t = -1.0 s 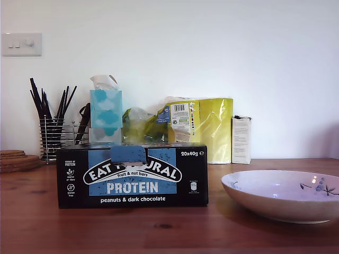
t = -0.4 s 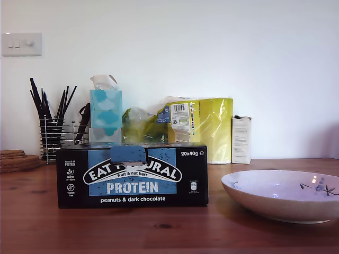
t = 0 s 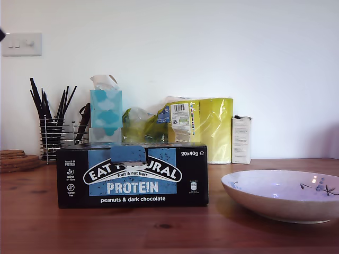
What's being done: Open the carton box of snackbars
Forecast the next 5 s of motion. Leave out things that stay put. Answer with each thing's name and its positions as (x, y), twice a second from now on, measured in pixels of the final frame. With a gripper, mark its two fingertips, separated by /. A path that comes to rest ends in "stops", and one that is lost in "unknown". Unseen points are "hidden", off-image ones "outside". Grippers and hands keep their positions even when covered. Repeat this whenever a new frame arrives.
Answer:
black and blue snack bar box: (132, 175) (132, 175) (132, 175) (132, 175) (132, 175) (133, 174) (135, 171) (138, 164) stops
left gripper: (4, 36)/(2, 32) (58, 83)/(53, 76) (108, 101)/(106, 95) (131, 131)/(129, 117) (134, 148)/(131, 129) (134, 151)/(132, 131) (135, 131)/(133, 115) (137, 80)/(135, 72) (138, 90)/(136, 87) (141, 129)/(140, 125) (145, 136)/(143, 132)
right gripper: outside (329, 15)/(336, 19) (328, 9)/(335, 14) (326, 8)/(334, 13) (324, 7)/(333, 13) (324, 7)/(333, 13) (324, 7)/(333, 13) (324, 7)/(333, 13) (323, 6)/(331, 12) outside outside

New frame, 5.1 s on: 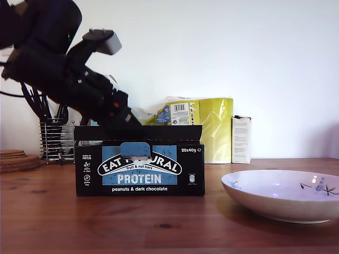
black and blue snack bar box: (140, 162) (140, 161) (142, 152) (144, 141) (145, 141) (146, 147) (143, 162) (143, 162) (146, 155) stops
left gripper: (146, 135)/(144, 132) (143, 152)/(142, 146) (138, 127)/(138, 121) (132, 91)/(133, 86) (133, 93)/(135, 88) (147, 106)/(150, 99) (149, 133)/(150, 124) (148, 134)/(146, 128) (129, 111)/(127, 106) (81, 71)/(79, 66) (34, 30)/(32, 26)

